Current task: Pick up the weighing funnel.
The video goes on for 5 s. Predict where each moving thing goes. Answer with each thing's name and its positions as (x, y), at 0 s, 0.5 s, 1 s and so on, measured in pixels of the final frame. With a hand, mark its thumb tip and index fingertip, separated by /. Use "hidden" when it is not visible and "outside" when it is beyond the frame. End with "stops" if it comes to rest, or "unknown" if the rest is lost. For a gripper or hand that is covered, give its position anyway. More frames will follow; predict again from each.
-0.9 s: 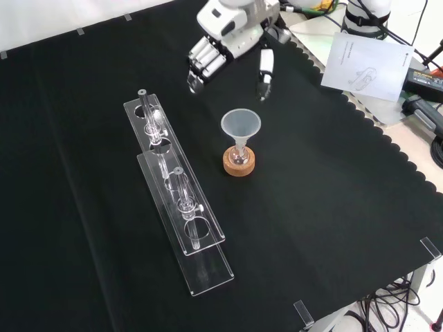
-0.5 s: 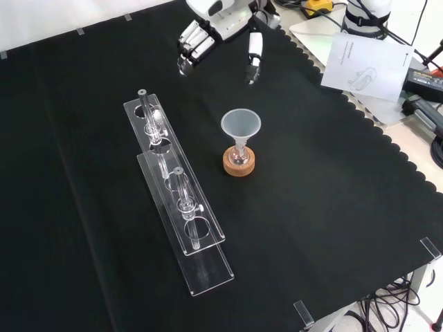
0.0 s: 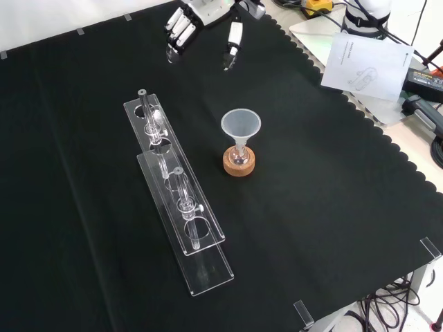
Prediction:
white five-fingered robot hand: (226, 68)/(172, 61) (209, 66)/(158, 59) (192, 64)/(144, 57) (178, 66)/(133, 59) (178, 82)/(134, 78) (178, 95)/(136, 92) (178, 104)/(138, 102) (176, 108)/(139, 106) (175, 112)/(141, 110) (173, 116)/(142, 114) (172, 119)/(145, 116)

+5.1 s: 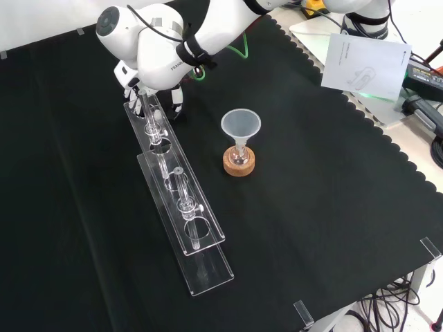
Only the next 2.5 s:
small glass weighing funnel: (159, 118) (161, 118) (161, 111) (166, 101) (172, 91) (177, 82)
white five-fingered robot hand: (172, 120)/(146, 116) (172, 118)/(149, 115) (172, 112)/(148, 105) (179, 102)/(153, 97) (186, 92)/(157, 88) (193, 82)/(162, 80)

